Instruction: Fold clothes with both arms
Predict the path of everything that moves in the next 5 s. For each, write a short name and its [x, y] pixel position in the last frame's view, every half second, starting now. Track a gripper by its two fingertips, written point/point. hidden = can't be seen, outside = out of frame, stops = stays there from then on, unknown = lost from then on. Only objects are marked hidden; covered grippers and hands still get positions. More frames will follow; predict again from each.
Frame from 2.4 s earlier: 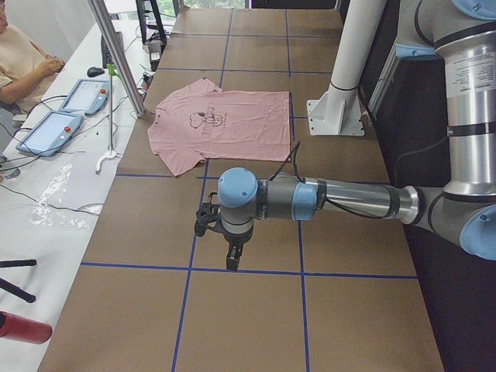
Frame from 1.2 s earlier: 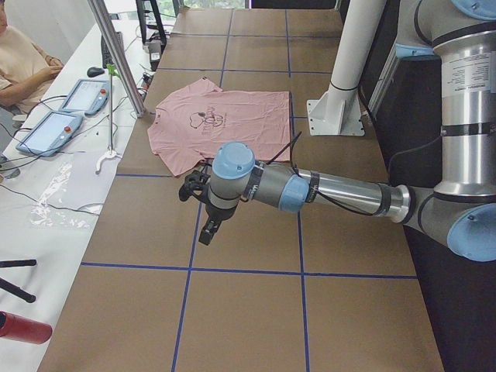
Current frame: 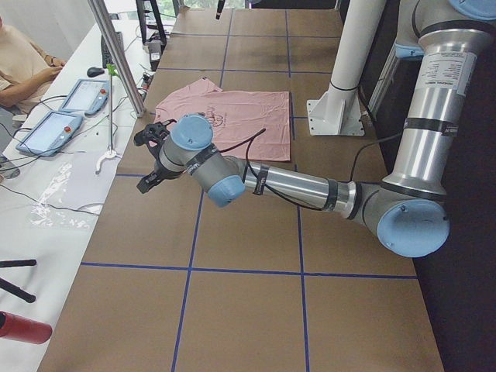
robot's right gripper: [218, 21]/[219, 17] [207, 55]/[210, 49] [202, 71]/[205, 65] [204, 78]/[206, 73] [204, 81]/[206, 76] [203, 82]/[205, 78] [204, 83]/[205, 79] [203, 81]/[203, 81] [201, 91]/[201, 91] [201, 99]/[201, 98] [198, 100]/[199, 98]

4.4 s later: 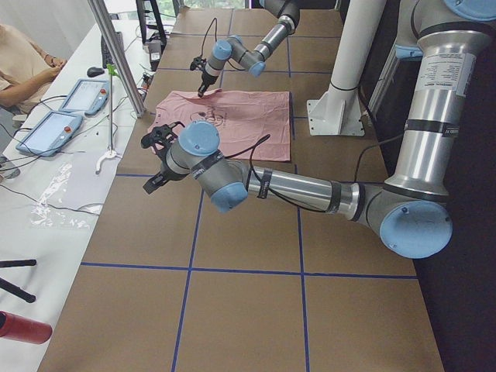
robot's left gripper: [151, 188]/[174, 173] [151, 189]/[174, 174] [161, 193]/[182, 177] [173, 178]/[183, 164] [171, 172]/[176, 162] [176, 172]/[179, 163] [177, 176]/[179, 168] [176, 177]/[179, 170] [177, 170]/[177, 169] [175, 146]/[175, 146] [181, 131]/[181, 131]
robot's right gripper: [201, 98]/[201, 97] [199, 100]/[200, 99] [193, 96]/[199, 88] [198, 67]/[201, 58] [210, 47]/[208, 41] stops

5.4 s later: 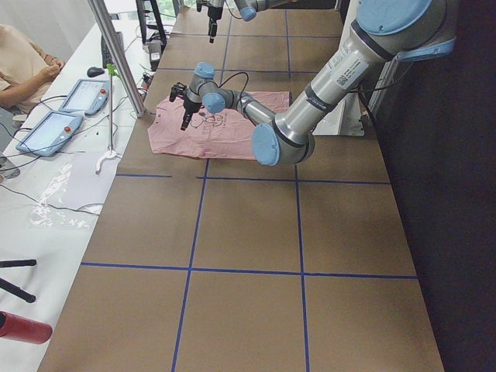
robot's left gripper: [183, 130]/[185, 126] [197, 129]/[203, 115] [227, 134]/[232, 119] [259, 150]/[261, 134] [281, 162]/[280, 150] [287, 160]/[286, 154] [287, 161]/[287, 155] [287, 162]/[287, 157] [288, 163]/[287, 158] [287, 159]/[287, 159] [287, 158]/[287, 158]
robot's right gripper: [211, 45]/[210, 38] [223, 57]/[223, 51] [261, 78]/[262, 72] [285, 82]/[286, 76] [286, 82]/[287, 75] [286, 82]/[287, 75] [286, 82]/[287, 75] [286, 81]/[287, 75] [286, 81]/[286, 75] [285, 84]/[286, 77] [284, 90]/[286, 84]

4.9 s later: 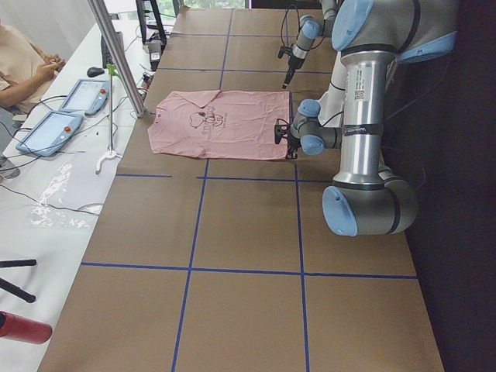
pink printed T-shirt: [221, 126] [221, 126] [221, 126] [221, 126] [221, 126] [221, 125] [232, 122] [245, 119] [242, 122] [238, 126] [234, 128]
robot's left gripper: [287, 158]/[287, 158] [287, 157]/[287, 157] [287, 157]/[287, 156] [287, 156]/[287, 156] [287, 156]/[287, 156] [287, 156]/[287, 155] [291, 142]/[291, 142] [311, 103]/[311, 102] [304, 99]/[304, 99] [256, 111]/[256, 111] [219, 134]/[219, 134]
robot's right gripper: [284, 88]/[285, 83] [285, 93]/[286, 87] [286, 94]/[287, 90] [286, 95]/[287, 91] [287, 95]/[288, 91] [287, 93]/[287, 93] [287, 81]/[287, 81] [297, 50]/[297, 50] [292, 45]/[292, 45] [255, 59]/[255, 59] [229, 76]/[229, 76]

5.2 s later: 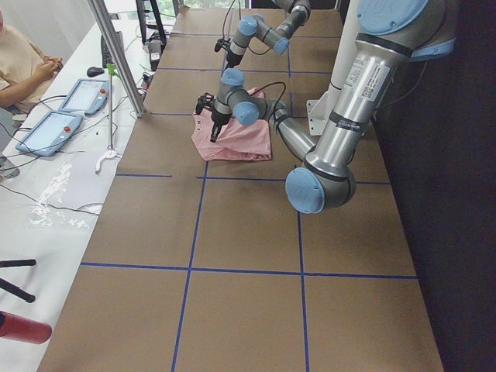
robot's left gripper: [213, 142]/[213, 142] [206, 156]/[206, 156] [206, 157]/[206, 157] [206, 159]/[206, 158] [206, 158]/[206, 158] [207, 154]/[211, 146] [228, 157]/[232, 143] [255, 158]/[255, 148] [261, 161]/[261, 151] [263, 161]/[263, 155] [264, 159]/[264, 159]
robot's right gripper: [224, 83]/[224, 83] [218, 91]/[218, 91] [216, 89]/[216, 89] [212, 90]/[212, 90] [211, 90]/[212, 89] [214, 87]/[216, 82] [225, 78]/[227, 69] stops

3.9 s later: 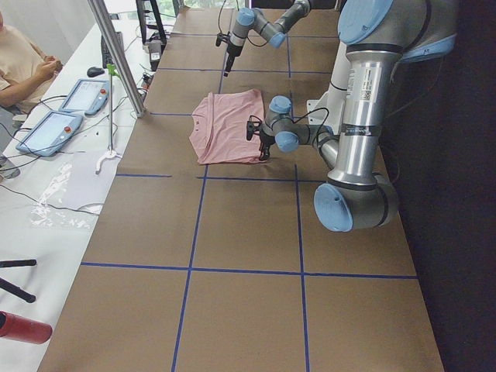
pink printed T-shirt: [230, 129] [228, 130] [227, 132] [225, 134] [209, 141] [199, 146] stops
robot's left gripper: [261, 160]/[261, 151] [262, 161]/[262, 155] [264, 159]/[264, 159] [239, 166]/[239, 166] [182, 171]/[182, 170] [158, 181]/[158, 181] [154, 179]/[164, 170] [156, 174]/[167, 161] stops
robot's right gripper: [226, 77]/[228, 69] [226, 77]/[228, 69] [226, 77]/[228, 69] [226, 78]/[228, 69] [225, 78]/[228, 69] [225, 77]/[227, 69] [220, 88]/[225, 81] [215, 109]/[220, 103] [216, 117]/[219, 111] stops

